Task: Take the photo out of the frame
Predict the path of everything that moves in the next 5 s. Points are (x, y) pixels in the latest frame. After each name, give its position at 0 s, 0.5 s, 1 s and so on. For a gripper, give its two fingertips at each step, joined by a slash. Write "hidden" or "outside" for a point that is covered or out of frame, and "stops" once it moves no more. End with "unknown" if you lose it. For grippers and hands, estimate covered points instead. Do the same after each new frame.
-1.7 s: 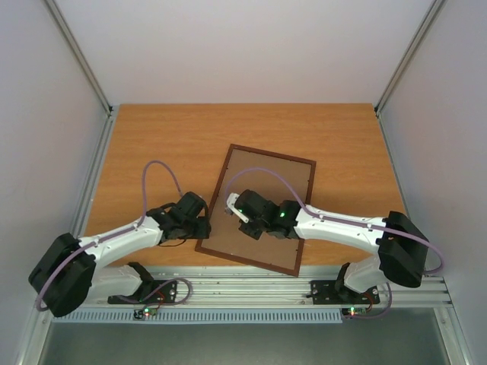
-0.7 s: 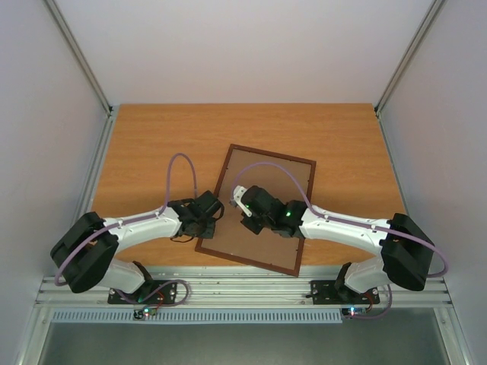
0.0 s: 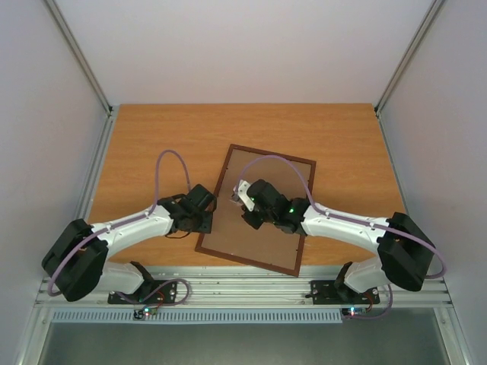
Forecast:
small clear-handled screwdriver: (245, 211) (240, 207) (237, 204) stops
robot's left gripper: (198, 220)/(212, 222) (203, 209)/(216, 210) (209, 207)/(216, 208) (210, 208)/(214, 208) (210, 208)/(214, 208) (210, 208)/(214, 208) (205, 205)/(214, 205) (189, 206)/(204, 204) (189, 210)/(204, 206) (192, 210)/(207, 204) (195, 209)/(209, 202)

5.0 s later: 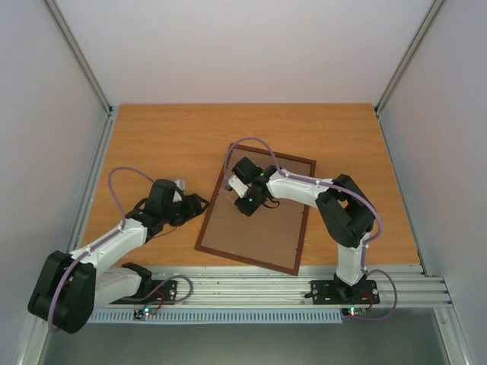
small clear-handled screwdriver: (237, 204) (227, 208) (223, 207) (222, 206) (222, 207) (222, 204) (221, 204) (224, 204) (231, 198) (233, 203) (235, 203)
robot's left gripper: (196, 208)/(209, 201) (202, 198)/(212, 190) (210, 197)/(214, 193) (215, 193)/(216, 192) (215, 197)/(215, 197) (214, 192)/(214, 192) (213, 191)/(214, 191) (213, 192)/(214, 191) (204, 199)/(209, 194) (195, 200)/(207, 194) (203, 204)/(212, 200)
robot's right gripper: (241, 210)/(242, 207) (230, 212)/(231, 209) (226, 210)/(227, 207) (224, 210)/(225, 207) (224, 216)/(227, 207) (224, 216)/(226, 209) (223, 213)/(224, 209) (226, 212)/(227, 209) (237, 207)/(238, 203) (244, 213)/(244, 210) (246, 211)/(246, 208)

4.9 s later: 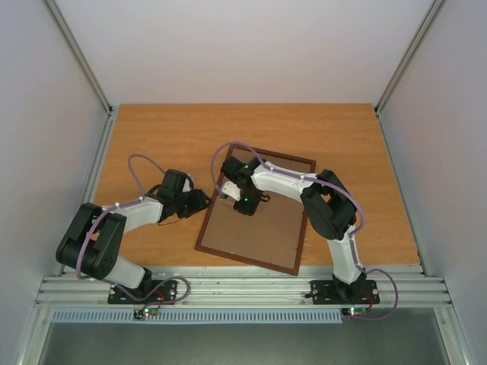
robot's left gripper: (202, 204)/(212, 200) (209, 201)/(214, 199) (212, 200)/(214, 199) (212, 199)/(214, 198) (212, 199)/(214, 198) (212, 199)/(214, 198) (212, 199)/(214, 198) (212, 199)/(214, 198) (211, 202)/(213, 201) stops

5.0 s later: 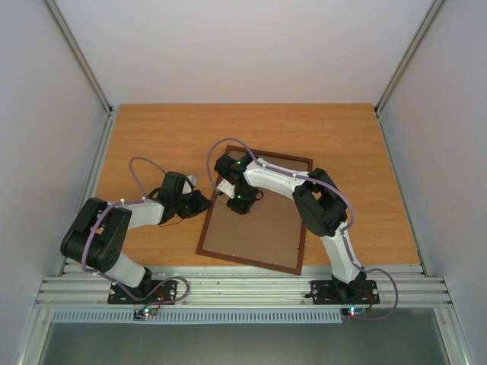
wooden picture frame: (259, 208) (259, 208) (259, 207) (259, 207) (259, 207) (259, 207) (259, 207) (259, 208) (253, 216) stops
small clear-handled screwdriver: (230, 203) (229, 203) (228, 202) (231, 200) (239, 190) (243, 187) (246, 188) (248, 191) (245, 194) (238, 194) (230, 190)
robot's left gripper: (211, 203)/(212, 202) (211, 203)/(212, 202) (211, 203)/(213, 202) (210, 206)/(214, 204) (209, 201)/(218, 199) (209, 195)/(222, 194) (212, 196)/(220, 196) (213, 201)/(217, 201) (206, 214)/(210, 215) (206, 217)/(214, 218) (199, 205)/(211, 204)
robot's right gripper: (240, 213)/(241, 210) (240, 213)/(240, 210) (239, 210)/(240, 207) (241, 211)/(242, 208) (251, 198)/(252, 195) (252, 196)/(252, 193) (254, 198)/(255, 195) (256, 202)/(257, 199) (252, 205)/(253, 202) (245, 205)/(246, 202) (237, 199)/(237, 196)

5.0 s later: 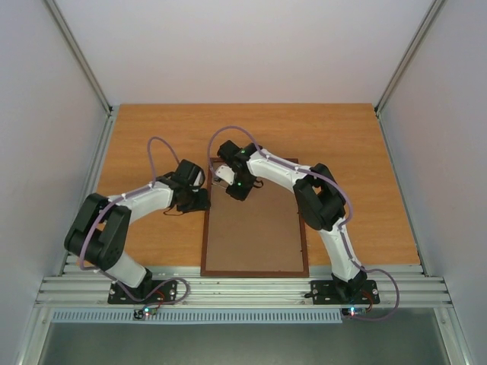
robot's left gripper: (200, 204)/(211, 203) (208, 201)/(213, 201) stops

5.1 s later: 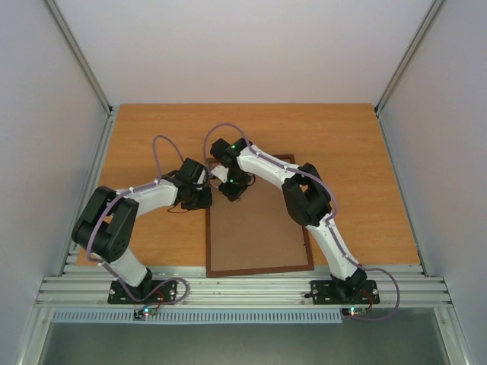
robot's right gripper: (229, 201)/(230, 198) (227, 202)/(228, 200) (216, 203)/(217, 200) (221, 203)/(222, 200) (230, 204)/(231, 201) (233, 202)/(234, 199) (237, 204)/(238, 201) (236, 201)/(237, 198) (235, 200)/(236, 197) (233, 200)/(234, 197) (231, 201)/(231, 198)

